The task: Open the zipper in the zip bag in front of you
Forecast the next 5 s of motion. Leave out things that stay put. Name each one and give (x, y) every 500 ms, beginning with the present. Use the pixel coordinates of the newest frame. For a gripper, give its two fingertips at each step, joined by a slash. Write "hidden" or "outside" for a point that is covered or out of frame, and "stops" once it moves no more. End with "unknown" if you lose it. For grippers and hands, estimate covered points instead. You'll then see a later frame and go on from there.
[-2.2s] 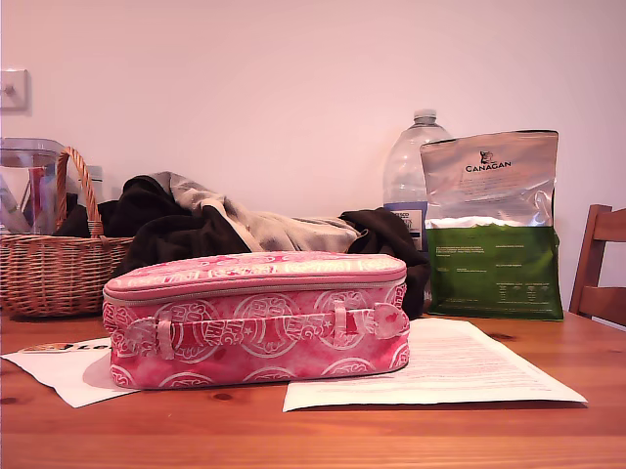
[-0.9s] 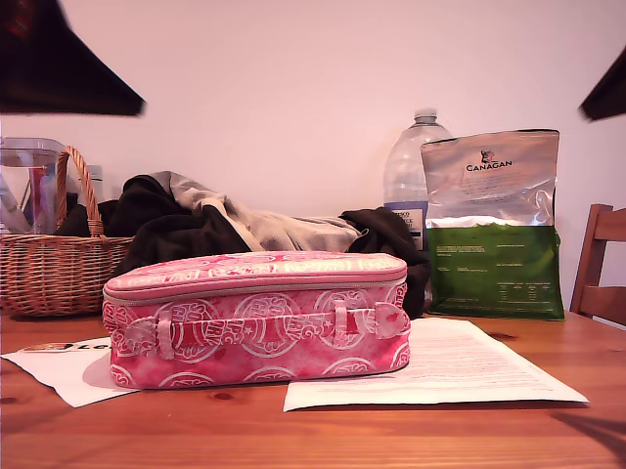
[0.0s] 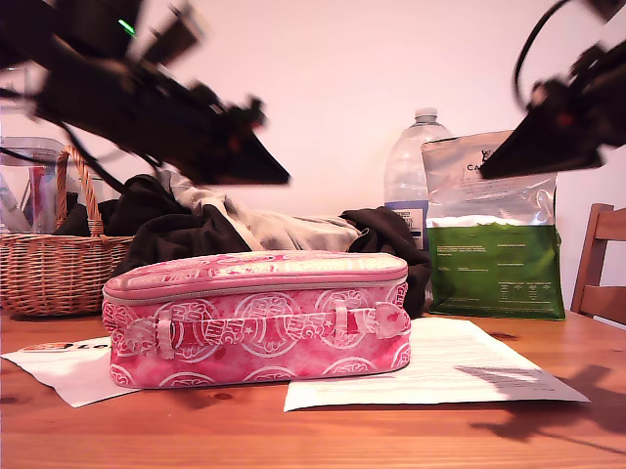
robot's left gripper: (288, 178)/(288, 178) (311, 260)/(311, 260) (316, 259)/(316, 259) (316, 259)/(316, 259) (316, 259)/(316, 259) (315, 263)/(316, 263) (315, 263)/(315, 263) (315, 264)/(315, 264) (311, 269)/(311, 269) stops
robot's right gripper: (481, 172)/(482, 172) (446, 237)/(448, 236) (398, 245)/(407, 241) (399, 276)/(408, 270) (387, 272)/(395, 266) (385, 277)/(393, 271) (388, 275)/(390, 274) (389, 284)/(390, 284) (400, 288)/(401, 287) (415, 286)/(416, 286) (413, 290)/(414, 290)

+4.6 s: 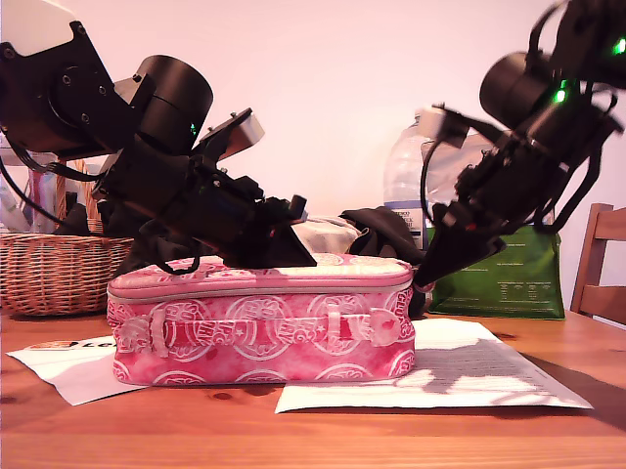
pink patterned zip bag: (261, 320) (260, 320) (260, 321) (259, 321) (260, 321) (265, 322) (277, 324) stops
white printed text sheet: (422, 365) (419, 368) (415, 373) (411, 376) (411, 377) (414, 379) (417, 390) (409, 399) stops
white paper with logo: (105, 364) (105, 364) (105, 364) (105, 364) (105, 364) (107, 364) (119, 362) (125, 360) stops
robot's left gripper: (312, 270)/(312, 270) (308, 273)/(309, 273) (309, 273)/(309, 273) (308, 271)/(309, 271) (270, 257)/(270, 257) (267, 292)/(267, 292) (277, 293)/(277, 293) (290, 286)/(290, 286) (291, 276)/(292, 276) (326, 212)/(327, 212) (338, 239)/(338, 239)
robot's right gripper: (418, 285)/(418, 285) (413, 294)/(413, 294) (404, 304)/(405, 304) (397, 307)/(398, 307) (398, 308)/(399, 309) (401, 310)/(401, 310) (399, 297)/(399, 297) (346, 300)/(350, 303) (348, 273)/(360, 288) (425, 166)/(435, 174) (420, 157)/(427, 162)

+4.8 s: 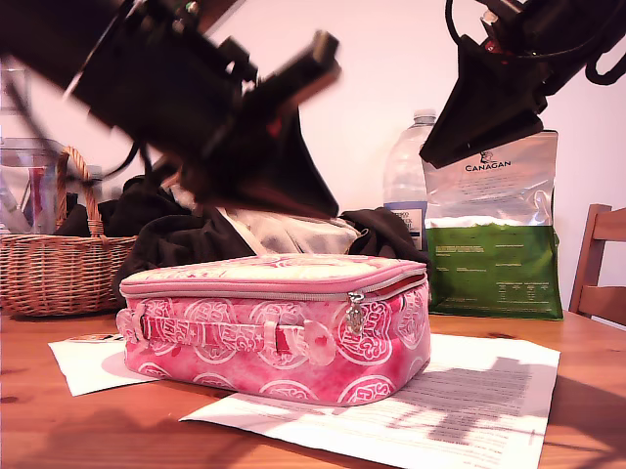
white printed text sheet: (407, 399) (407, 399) (407, 399) (408, 398) (417, 399) (431, 401) stops
white paper with logo: (125, 360) (125, 360) (125, 360) (125, 360) (124, 362) (121, 367) (120, 367) (119, 368) (117, 368) stops
robot's left gripper: (338, 212)/(338, 212) (345, 297)/(351, 296) (338, 317)/(373, 313) (370, 324)/(396, 322) (390, 333)/(392, 333) (406, 338)/(409, 337) (412, 331)/(414, 330) (417, 331)/(419, 331) (417, 335)/(420, 335) (418, 342)/(420, 341) (400, 334)/(402, 333)
robot's right gripper: (421, 159)/(429, 164) (416, 153)/(425, 158) (415, 152)/(423, 156) (415, 151)/(423, 156) (442, 172)/(462, 188) (404, 230)/(438, 263) (404, 249)/(439, 280) (386, 242)/(417, 275) (396, 262)/(403, 269) (405, 275)/(409, 278) (410, 282)/(414, 285)

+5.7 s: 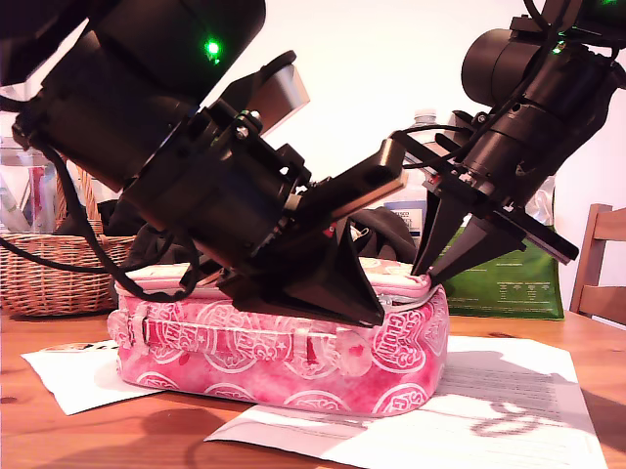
pink patterned zip bag: (284, 332) (287, 332) (291, 331) (300, 331) (310, 330) (317, 329) (318, 329) (316, 329) (314, 328) (330, 316) (336, 311)
white printed text sheet: (436, 403) (442, 402) (447, 402) (462, 398) (473, 394) (478, 392) (478, 392) (478, 391) (478, 390) (493, 388) (498, 389)
white paper with logo: (113, 370) (115, 370) (117, 370) (122, 372) (131, 372) (139, 371) (142, 370) (141, 370) (137, 374) stops
robot's left gripper: (386, 327)/(388, 326) (346, 302)/(348, 301) (310, 315)/(312, 314) (270, 323)/(272, 323) (219, 332)/(221, 332) (167, 332)/(169, 332) (142, 324)/(144, 324) (144, 325)/(145, 325) (147, 332)/(148, 332) (170, 294)/(171, 293) (178, 271)/(179, 271)
robot's right gripper: (423, 290)/(427, 292) (426, 289)/(431, 292) (436, 292)/(440, 294) (447, 293)/(451, 295) (456, 293)/(460, 295) (460, 292)/(465, 293) (462, 289)/(467, 291) (476, 285)/(505, 300) (467, 222)/(488, 233) (354, 158)/(363, 153) (290, 239)/(301, 209)

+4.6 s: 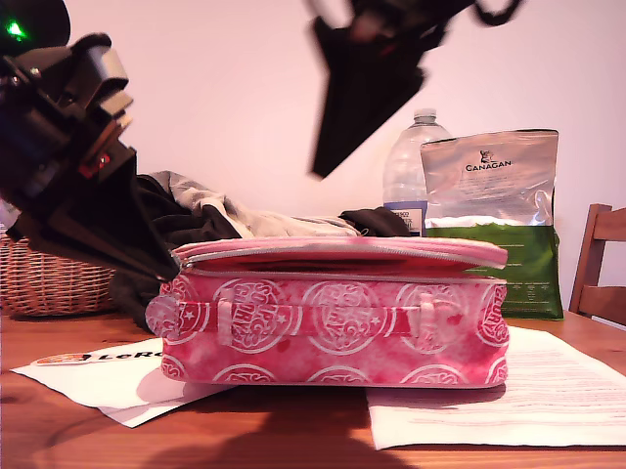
pink patterned zip bag: (335, 313) (336, 311) (338, 311) (338, 312) (339, 312) (339, 313) (339, 317) (339, 323) (348, 328) (357, 333) (365, 339)
white printed text sheet: (497, 388) (499, 389) (501, 390) (501, 390) (501, 390) (502, 390) (503, 389) (505, 388) (511, 388) (520, 389) (531, 392)
robot's left gripper: (173, 281)/(174, 281) (178, 271)/(179, 270) (180, 270)/(182, 269) (180, 270)/(181, 270) (181, 270)/(182, 269) (181, 270)/(182, 269) (177, 275)/(178, 274) (152, 288)/(153, 288) (157, 265)/(158, 264) (168, 281)/(169, 281) (187, 289)/(188, 288)
robot's right gripper: (327, 171)/(336, 161) (284, 248)/(295, 217) (284, 236)/(286, 231) (286, 244)/(287, 239) (271, 249)/(275, 220) (294, 259)/(295, 244) (297, 255)/(297, 251) (297, 261)/(297, 257) (302, 266)/(302, 263) (303, 279)/(303, 275) (315, 292)/(314, 288)

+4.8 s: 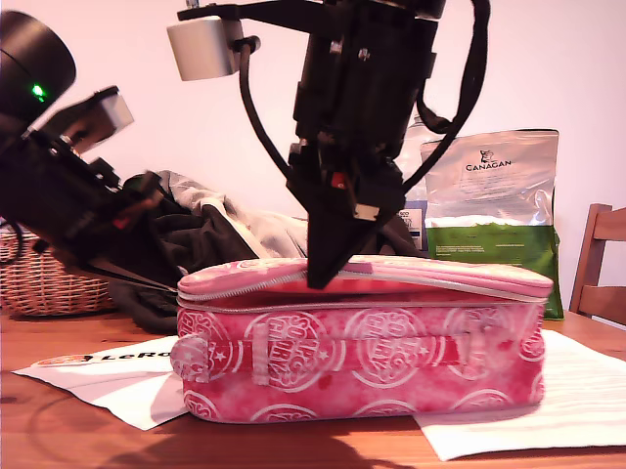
pink patterned zip bag: (362, 338) (369, 341) (375, 339) (376, 341) (375, 343) (366, 299) (367, 258) (369, 247) (371, 244) (372, 244) (366, 252)
white printed text sheet: (529, 391) (534, 395) (535, 400) (540, 403) (546, 405) (532, 405) (534, 407) (539, 408) stops
robot's left gripper: (180, 286)/(181, 285) (191, 292)/(192, 292) (206, 278)/(207, 278) (195, 254)/(210, 251) (186, 246)/(186, 246) (188, 202)/(188, 202) (184, 203)/(184, 203) (249, 167)/(249, 167) (318, 159)/(318, 159) (322, 138)/(323, 138) (324, 129)/(325, 129)
robot's right gripper: (308, 288)/(307, 284) (311, 292)/(311, 288) (307, 288)/(306, 284) (313, 298)/(312, 294) (310, 284)/(310, 280) (288, 195)/(288, 192) (306, 92)/(306, 89) (311, 59)/(312, 56) (311, 59)/(312, 57) (312, 59)/(312, 57) (308, 45)/(312, 30)

